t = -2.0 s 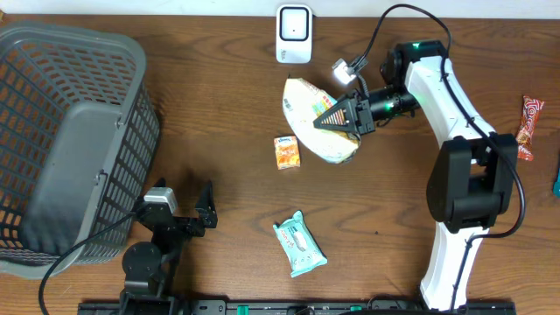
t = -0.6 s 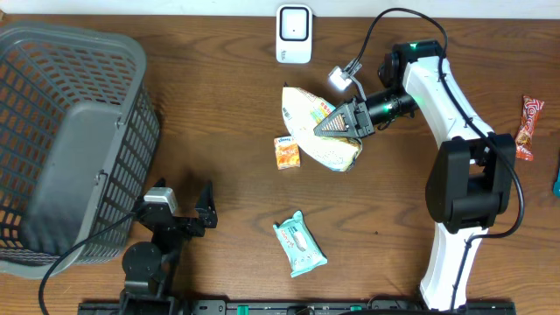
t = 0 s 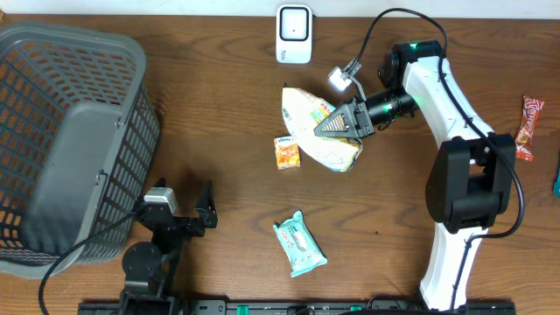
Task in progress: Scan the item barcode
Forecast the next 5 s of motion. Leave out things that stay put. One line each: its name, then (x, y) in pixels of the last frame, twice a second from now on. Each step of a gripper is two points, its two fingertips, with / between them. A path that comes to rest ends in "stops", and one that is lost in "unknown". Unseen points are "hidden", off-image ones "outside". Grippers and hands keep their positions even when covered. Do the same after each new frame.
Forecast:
yellow and white snack bag: (319, 129) (320, 131) (322, 108) (323, 82) (324, 56) (377, 68) (447, 92) (514, 119) stops
red candy bar: (527, 128) (527, 128) (527, 128) (527, 128) (527, 128) (527, 128) (527, 128) (543, 136) hidden (543, 136) (543, 136)
robot's right gripper: (316, 132)/(316, 132) (317, 134)/(317, 134) (322, 111)/(322, 111) (320, 64)/(320, 64) (316, 47)/(316, 47) (330, 65)/(330, 65) (472, 92)/(472, 92) (510, 105)/(550, 122) (425, 22)/(464, 35) (291, 132)/(316, 130) (284, 157)/(297, 156)

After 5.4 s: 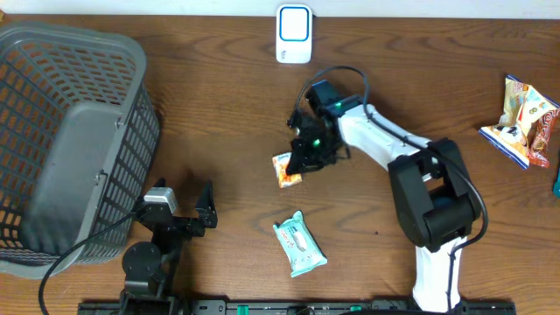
small orange tissue pack: (287, 170) (288, 158) (280, 181) (278, 195) (279, 201) (269, 146) hidden hidden hidden hidden (493, 80)
robot's right gripper: (290, 173)/(290, 173) (289, 164)/(289, 164) (281, 186)/(281, 186) (282, 201)/(282, 201) (282, 204)/(282, 204) (268, 151)/(268, 151) (298, 49)/(298, 49) (303, 12)/(303, 12) (316, 26)/(316, 26) (470, 55)/(470, 55) (492, 73)/(538, 67)

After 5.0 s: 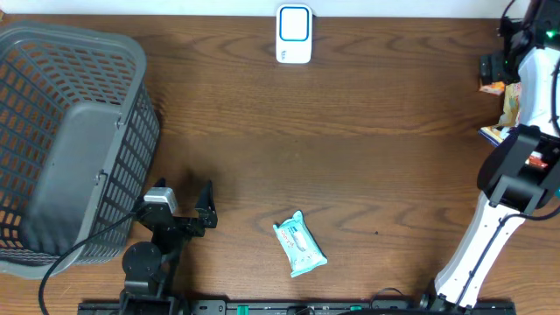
teal wipes packet: (299, 244) (299, 244) (299, 244) (299, 244) (300, 245) (303, 247) (292, 235) (281, 210) (284, 183) (310, 156) (324, 123)
robot's right gripper: (492, 73)/(538, 67) (458, 12)/(493, 24) (311, 126)/(347, 124) (276, 225)/(310, 204) (276, 261)/(305, 236) (303, 250)/(303, 250) (289, 241)/(289, 241) (263, 219)/(263, 218) (273, 186)/(273, 186) (311, 146)/(311, 146) (321, 143)/(321, 143)

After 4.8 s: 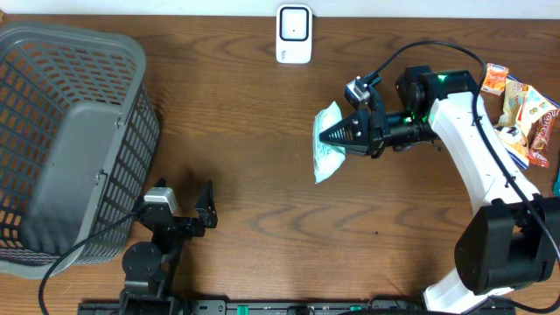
teal wipes packet: (328, 143) (318, 93) (305, 38) (292, 14) (353, 68) (431, 113) (454, 129) (464, 140) stops
robot's right gripper: (321, 139)/(321, 140) (312, 105)/(313, 105) (303, 32)/(303, 32) (290, 12)/(290, 11) (342, 72)/(342, 72) (434, 117)/(435, 117) (456, 136)/(502, 140) (437, 83)/(491, 92) (477, 78)/(543, 94) (489, 77)/(558, 95) (516, 128)/outside

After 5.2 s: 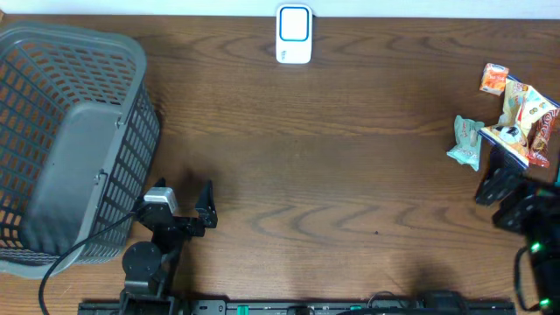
robot's left gripper: (166, 180)/(208, 182) (166, 180)/(208, 182) (166, 180)/(208, 182) (166, 180)/(208, 182) (166, 180)/(208, 182) (166, 180)/(208, 182) (166, 180)/(208, 182) (166, 180)/(208, 182) (149, 181)/(193, 179) stops
robot's right gripper: (494, 150)/outside (453, 167)/(507, 181) (428, 171)/(475, 181) (418, 173)/(463, 182) (417, 174)/(464, 182) (416, 175)/(464, 181) stops

